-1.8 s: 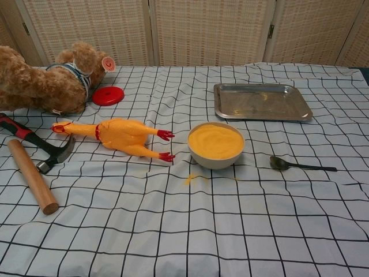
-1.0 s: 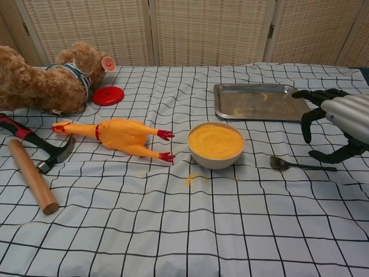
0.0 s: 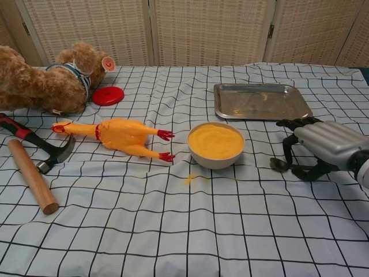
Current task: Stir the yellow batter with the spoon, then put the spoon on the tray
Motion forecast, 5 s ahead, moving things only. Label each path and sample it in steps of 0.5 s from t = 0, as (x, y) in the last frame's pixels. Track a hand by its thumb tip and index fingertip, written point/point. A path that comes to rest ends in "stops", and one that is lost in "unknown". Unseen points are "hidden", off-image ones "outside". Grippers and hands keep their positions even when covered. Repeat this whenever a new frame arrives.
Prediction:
dark metal spoon: (300, 167) (300, 166) (284, 129) (244, 130) (237, 136) (238, 138) (238, 138) (238, 138) (238, 139) (238, 142) (234, 135)
right robot hand: (292, 171)/(290, 163) (293, 169)/(292, 164) (278, 132)/(276, 127) (241, 132)/(237, 129) (247, 128)/(240, 123) (266, 125)/(258, 117) (276, 127)/(269, 120) (272, 132)/(267, 127) (271, 134)/(268, 129) (269, 133)/(268, 129) (267, 127)/(265, 123)

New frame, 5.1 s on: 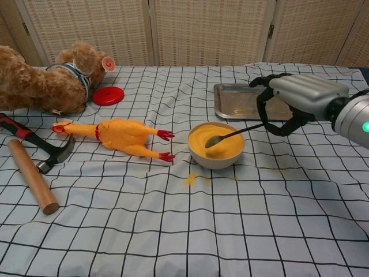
dark metal spoon: (234, 134) (229, 124) (217, 130) (231, 134) (229, 122) (228, 131) (235, 124) (237, 132) (229, 129) (234, 130) (236, 136)
right robot hand: (266, 125)/(265, 122) (262, 118)/(260, 115) (248, 123)/(246, 121) (264, 126)/(261, 123) (262, 114)/(259, 111) (259, 122)/(257, 119) (268, 117)/(265, 114) (269, 123)/(266, 120) (260, 120)/(257, 117) (266, 121)/(263, 118) (267, 126)/(264, 123)

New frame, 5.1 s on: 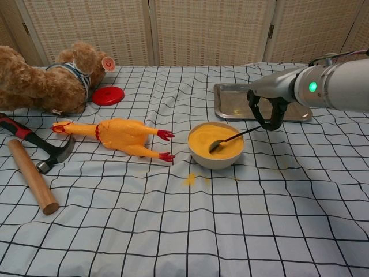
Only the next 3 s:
dark metal spoon: (234, 137) (224, 126) (221, 128) (232, 130) (237, 106) (264, 89) (248, 112)
right robot hand: (265, 126)/(262, 123) (256, 118)/(253, 115) (253, 121)/(251, 118) (265, 120)/(263, 117) (269, 103)/(267, 100) (293, 91)/(292, 87) (281, 99)/(273, 73)

